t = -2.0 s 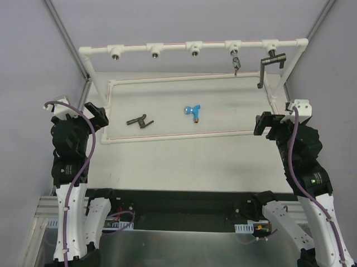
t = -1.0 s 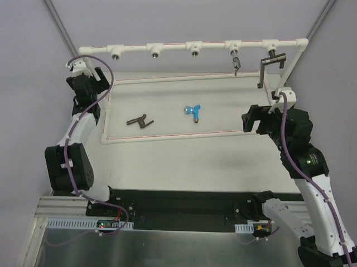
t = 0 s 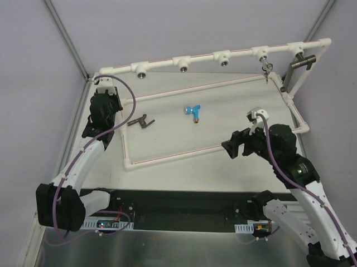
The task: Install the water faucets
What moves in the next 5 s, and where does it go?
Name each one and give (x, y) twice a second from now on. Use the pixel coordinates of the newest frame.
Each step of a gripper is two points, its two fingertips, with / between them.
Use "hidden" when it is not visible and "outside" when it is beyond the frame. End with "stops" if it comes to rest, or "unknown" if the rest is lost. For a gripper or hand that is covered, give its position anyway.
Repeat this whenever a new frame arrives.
white pipe frame: (214, 101) (205, 110) stops
dark metal lever faucet: (141, 121) (141, 121) (141, 121) (141, 121) (141, 121) hidden hidden (146, 132) (167, 153) (173, 158) (174, 158)
robot's left gripper: (109, 93)/(114, 93) (102, 113)/(106, 112) (104, 116)/(113, 115) (110, 132)/(126, 134) (129, 137)/(142, 142) (145, 130)/(156, 137) (150, 116)/(156, 120) (161, 128)/(161, 128) (185, 151)/(186, 152) (170, 148)/(176, 158) (162, 153)/(167, 160)
robot's right gripper: (222, 143)/(239, 134) (195, 144)/(211, 134) (196, 145)/(213, 136) (202, 148)/(219, 137) (206, 152)/(223, 140) (208, 153)/(224, 142) (212, 152)/(230, 141) stops

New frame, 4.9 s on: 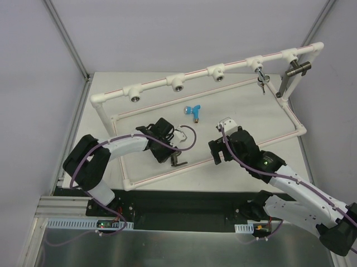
dark metal lever faucet: (173, 159) (174, 156) (181, 146) (183, 146) (189, 147) (191, 148) (192, 149) (189, 149) (191, 140) (194, 138) (196, 136)
robot's left gripper: (162, 152)/(167, 159) (168, 153)/(169, 155) (174, 144)/(175, 146) (177, 143)/(177, 145) (184, 144)/(184, 146) (189, 144)/(189, 146) (190, 146)/(190, 148) (189, 135)/(188, 149) (178, 126)/(179, 148) (188, 131)/(188, 136) (190, 135)/(190, 139)
robot's right gripper: (212, 152)/(229, 142) (213, 153)/(231, 143) (211, 153)/(223, 134) (213, 151)/(218, 126) (203, 153)/(203, 128) (196, 153)/(194, 133) (193, 151)/(191, 143) (193, 151)/(192, 146) (193, 144)/(193, 139) (193, 143)/(194, 138) (195, 143)/(196, 135)

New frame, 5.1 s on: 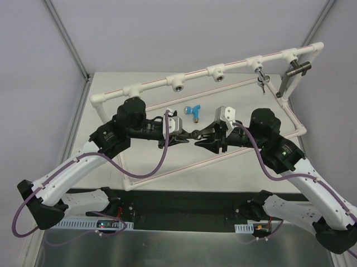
dark metal lever faucet: (196, 135) (197, 135) (203, 128) (218, 114) (239, 101) (238, 97) (235, 93) (234, 89) (233, 87) (231, 87) (229, 85)
robot's left gripper: (190, 135)/(190, 139) (192, 136)/(192, 139) (186, 122)/(188, 134) (137, 86)/(154, 107) (105, 82)/(127, 98) (107, 87)/(125, 103) (118, 87)/(123, 93) (121, 88)/(126, 95) stops
robot's right gripper: (194, 143)/(196, 134) (194, 142)/(195, 134) (196, 136)/(197, 131) (218, 116)/(221, 113) (237, 102)/(241, 101) (231, 101)/(235, 99) (227, 93)/(231, 92) (227, 92)/(231, 91) (226, 87)/(230, 86) (223, 92)/(227, 91) (225, 91)/(229, 89)

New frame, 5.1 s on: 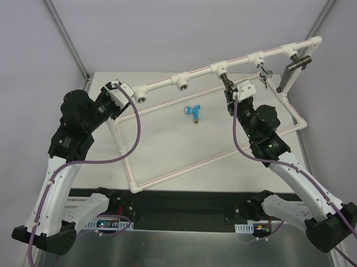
white pipe frame: (210, 111) (209, 111) (209, 111) (209, 111) (208, 110) (206, 108) (202, 105) stops
dark metal lever faucet: (229, 85) (230, 85) (231, 83) (232, 82) (233, 82) (230, 81) (226, 84) (224, 91) (224, 94) (225, 91) (222, 89)
robot's left gripper: (123, 89)/(129, 95) (123, 89)/(129, 95) (122, 89)/(129, 95) (122, 89)/(129, 95) (122, 88)/(128, 94) (122, 89)/(128, 94) (132, 107)/(133, 109) (92, 111)/(110, 113) (86, 112)/(104, 107) (98, 105)/(102, 105) (100, 107)/(103, 106)
robot's right gripper: (225, 90)/(229, 88) (225, 90)/(229, 87) (223, 89)/(227, 87) (222, 88)/(225, 87) (220, 86)/(222, 87) (218, 84)/(219, 87) (215, 83)/(215, 86) (213, 98)/(215, 100) (215, 98)/(217, 99) (217, 97)/(220, 95) (222, 93)/(226, 90)

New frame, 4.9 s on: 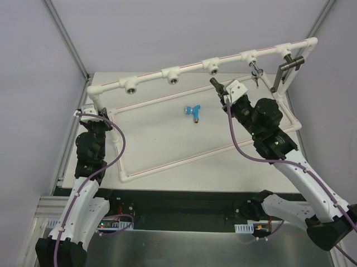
dark metal lever faucet: (221, 89) (225, 88) (224, 83) (221, 81) (220, 81) (220, 81) (219, 81) (220, 80) (223, 79) (225, 79) (227, 80)
robot's right gripper: (219, 93)/(223, 90) (228, 90)/(232, 87) (223, 88)/(226, 85) (222, 85)/(226, 82) (220, 86)/(224, 82) (221, 85)/(224, 82) (220, 84)/(223, 81) (219, 85)/(223, 82) (218, 84)/(223, 83) (217, 85)/(221, 85) (216, 85)/(220, 85)

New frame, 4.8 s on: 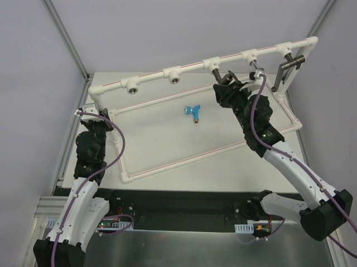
robot's right gripper: (216, 85)/(220, 85) (216, 84)/(219, 85) (217, 83)/(218, 85) (217, 83)/(217, 85) (218, 82)/(217, 85) (218, 81)/(217, 85) (219, 81)/(217, 92) (227, 82)/(229, 95) (235, 89)/(242, 100) (240, 97)/(264, 89) (230, 105)/(243, 83)

